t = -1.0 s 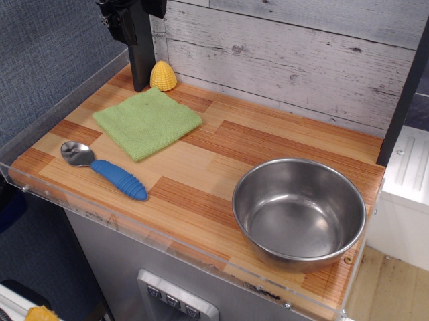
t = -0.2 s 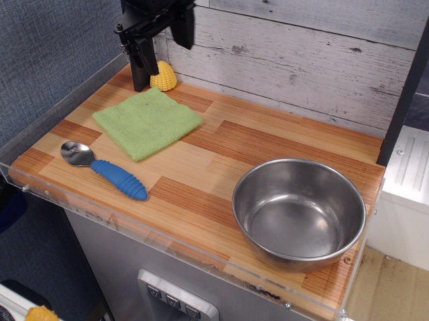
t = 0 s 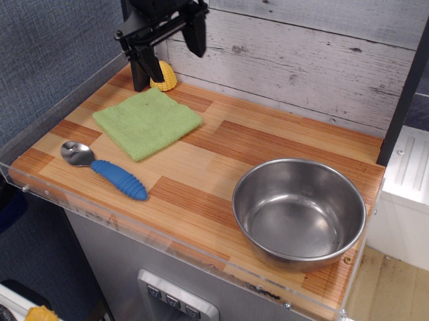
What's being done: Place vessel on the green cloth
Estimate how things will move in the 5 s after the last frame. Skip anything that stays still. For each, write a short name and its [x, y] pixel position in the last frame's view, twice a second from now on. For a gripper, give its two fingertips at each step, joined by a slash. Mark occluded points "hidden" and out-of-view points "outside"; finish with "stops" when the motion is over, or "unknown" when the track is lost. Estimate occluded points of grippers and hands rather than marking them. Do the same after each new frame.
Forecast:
steel bowl: [299, 215] [299, 215] [299, 215] [299, 215] [299, 215] [298, 212] [290, 198] [282, 171] [263, 80] [205, 69] [174, 80]
black robot gripper: [160, 83]/[200, 57] [157, 114]/[208, 98] [156, 164]/[207, 165] [193, 196]/[246, 205] [218, 212]/[270, 223] [224, 207]/[246, 210] [227, 198]/[237, 199] [217, 171]/[228, 171] [197, 90]/[209, 88] [151, 82]/[162, 78] [125, 92]/[135, 88]

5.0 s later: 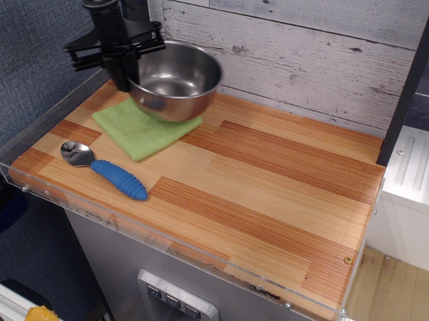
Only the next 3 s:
steel bowl: [174, 80] [158, 99] [153, 105] [148, 104] stops
black robot gripper: [125, 92]/[135, 88] [109, 111]/[120, 106] [107, 122]/[117, 117] [96, 134]/[119, 122] [87, 140]/[129, 122] [97, 107]/[143, 90] [107, 67]/[156, 47]

